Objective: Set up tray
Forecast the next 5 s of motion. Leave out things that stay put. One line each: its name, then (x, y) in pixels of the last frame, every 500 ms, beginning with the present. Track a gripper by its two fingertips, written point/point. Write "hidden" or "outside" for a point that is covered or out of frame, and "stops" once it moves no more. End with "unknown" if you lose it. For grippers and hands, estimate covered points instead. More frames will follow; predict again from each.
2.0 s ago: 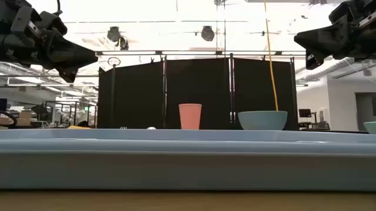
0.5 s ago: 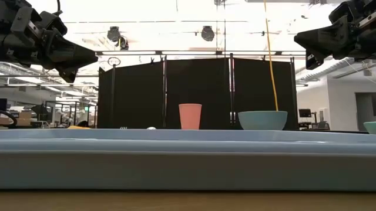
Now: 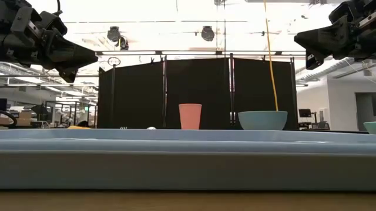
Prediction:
robot's left gripper: (98, 58)/(95, 54) (98, 58)/(95, 54) (98, 58)/(95, 54) (98, 58)/(95, 54) (98, 59)/(96, 54) (100, 60)/(97, 56) (101, 62)/(100, 59) (101, 70)/(100, 66) (100, 75)/(99, 72) stops
robot's right gripper: (298, 55)/(296, 56) (297, 55)/(296, 56) (297, 55)/(296, 56) (298, 54)/(296, 55) (298, 52)/(296, 53) (302, 26)/(300, 29) (283, 54)/(283, 56) (220, 64)/(221, 65) (207, 85)/(209, 85) (201, 97)/(207, 96) (201, 99)/(207, 99)

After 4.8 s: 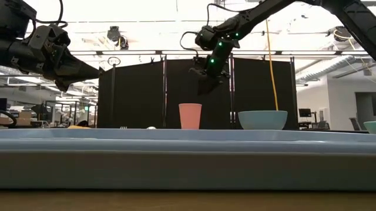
pink cup: (190, 118) (190, 118) (190, 118) (189, 118) (191, 115) (186, 112) (200, 69) (233, 89) (247, 105) (247, 109) (245, 111)
robot's right gripper: (201, 98)/(208, 98) (197, 106)/(204, 106) (197, 109)/(203, 108) (197, 108)/(200, 108) (203, 117)/(203, 117) (191, 99)/(191, 99) (198, 57)/(198, 57) (239, 83)/(239, 83) (247, 95)/(247, 95) (243, 102)/(244, 102) (241, 100)/(242, 101)

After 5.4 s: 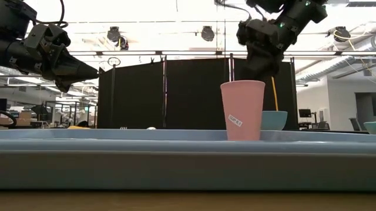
pink cup: (243, 113) (243, 113) (243, 113) (237, 113) (227, 113) (218, 113) (218, 113) (219, 112) (222, 112) (225, 112) (227, 111)
teal plate: (371, 128) (371, 128) (371, 128) (365, 128) (353, 118) (333, 50) (295, 34) (225, 49) (205, 65) (189, 88) (173, 112)
light blue tray: (188, 159) (188, 159) (188, 159) (184, 160) (177, 160) (168, 161) stops
robot's right gripper: (236, 85)/(239, 90) (308, 76)/(310, 83) outside outside outside (353, 107)/(353, 107) (254, 75)/(254, 76) (194, 84)/(194, 84) (188, 95)/(188, 95) (190, 96)/(189, 97) (181, 83)/(180, 89)

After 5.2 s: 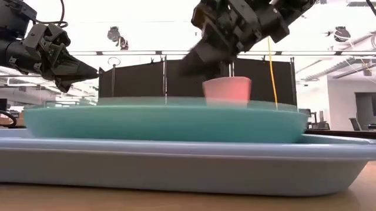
blue bowl: hidden hidden hidden hidden hidden hidden hidden (239, 68) (231, 29) (226, 19) (243, 71)
robot's right gripper: (173, 69)/(172, 76) (194, 55)/(195, 58) (243, 74)/(246, 75) (275, 97)/(279, 96) (280, 117)/(286, 114) (280, 119)/(287, 118) (283, 131)/(287, 129) (260, 102)/(260, 102) (228, 37)/(228, 37) (203, 39)/(203, 39) (212, 101)/(212, 101)

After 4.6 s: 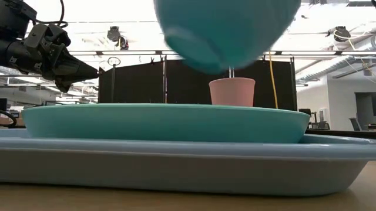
teal plate: (166, 124) (175, 124) (234, 124) (252, 124) (256, 124) stops
blue bowl: (226, 25) (247, 83) (289, 88) (300, 86) (283, 63) (253, 58) (254, 72) (252, 76) (251, 80) stops
light blue tray: (168, 161) (170, 161) (187, 162) (190, 161) stops
robot's right gripper: (200, 54)/(200, 54) (220, 107)/(220, 107) (255, 117)/(255, 117) (267, 112)/(267, 112) (246, 96)/(246, 96) (218, 92)/(218, 92) (220, 104)/(220, 104) (222, 105)/(221, 106) (213, 94)/(213, 97) (194, 57)/(193, 67) outside

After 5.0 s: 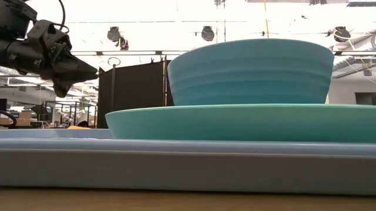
robot's left gripper: (98, 77)/(97, 72) (96, 78)/(97, 74) (107, 72)/(109, 69) (89, 108)/(93, 106) (83, 106)/(83, 106) (85, 113)/(85, 113) (74, 122)/(79, 129) (68, 118)/(73, 126) (72, 124)/(77, 131) (60, 130)/(65, 138) (68, 132)/(74, 139)
robot's right gripper: outside (272, 27)/(272, 30) (287, 49)/(285, 53) (286, 55)/(284, 60) stops

